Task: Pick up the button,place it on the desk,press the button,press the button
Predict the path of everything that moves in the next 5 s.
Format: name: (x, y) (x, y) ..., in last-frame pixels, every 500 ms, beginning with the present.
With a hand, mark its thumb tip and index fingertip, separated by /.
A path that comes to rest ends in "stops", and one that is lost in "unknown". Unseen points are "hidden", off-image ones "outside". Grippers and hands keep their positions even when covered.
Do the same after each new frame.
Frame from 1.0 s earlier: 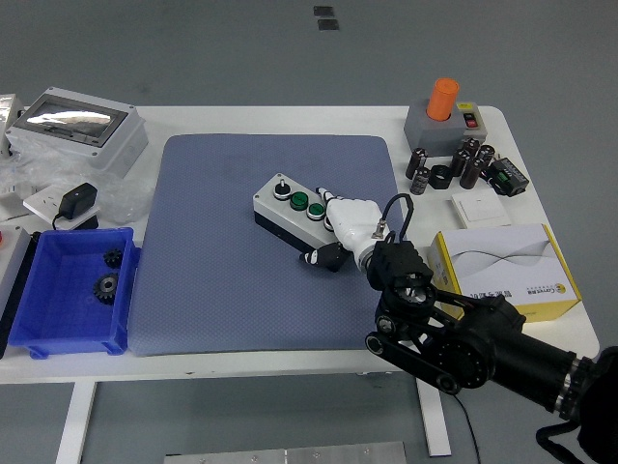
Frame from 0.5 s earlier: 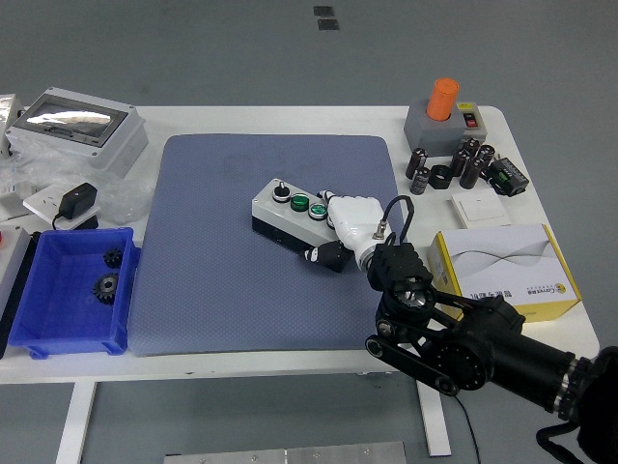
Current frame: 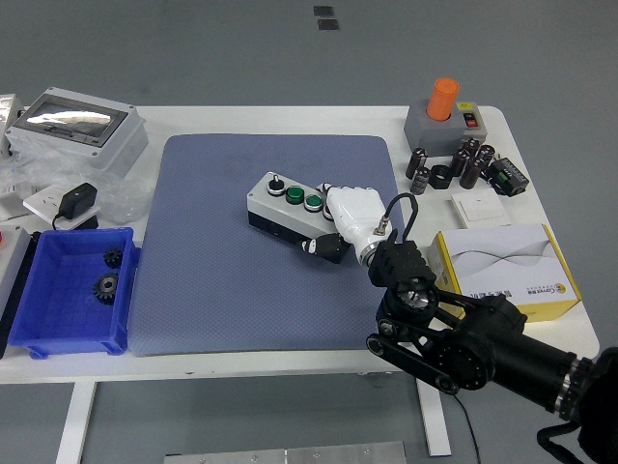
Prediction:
gray push-button control box: (297, 214) (261, 204) (250, 243) (253, 261) (260, 263) (262, 262) (265, 259) stops
white and black robot hand: (302, 246)/(319, 188) (271, 242)/(277, 175) (267, 275)/(257, 210) (271, 290)/(258, 227) (276, 290)/(266, 229) (279, 288)/(267, 229) (286, 283)/(267, 223) (294, 281)/(278, 216) (312, 272)/(298, 200) (336, 257)/(322, 183) (337, 249)/(318, 200)

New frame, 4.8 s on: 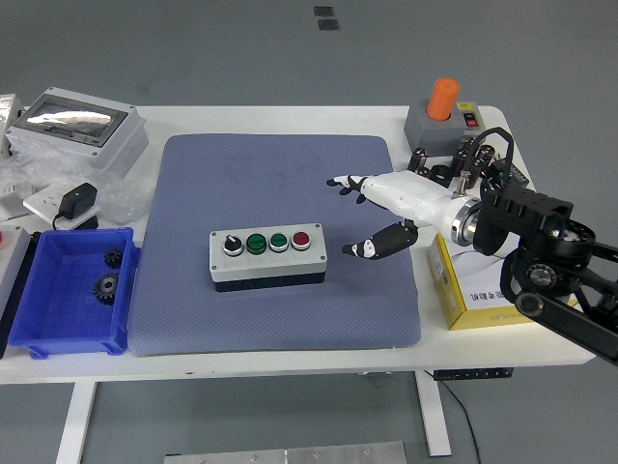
white and black robot hand: (344, 249)/(327, 182) (327, 248)/(304, 227) (326, 255)/(304, 234) (321, 254)/(294, 235) (402, 191)/(394, 150) (491, 134)/(501, 91) (563, 106)/(582, 79) (575, 109)/(593, 84) (535, 117)/(549, 93) (502, 124)/(524, 94) (498, 123)/(528, 86)

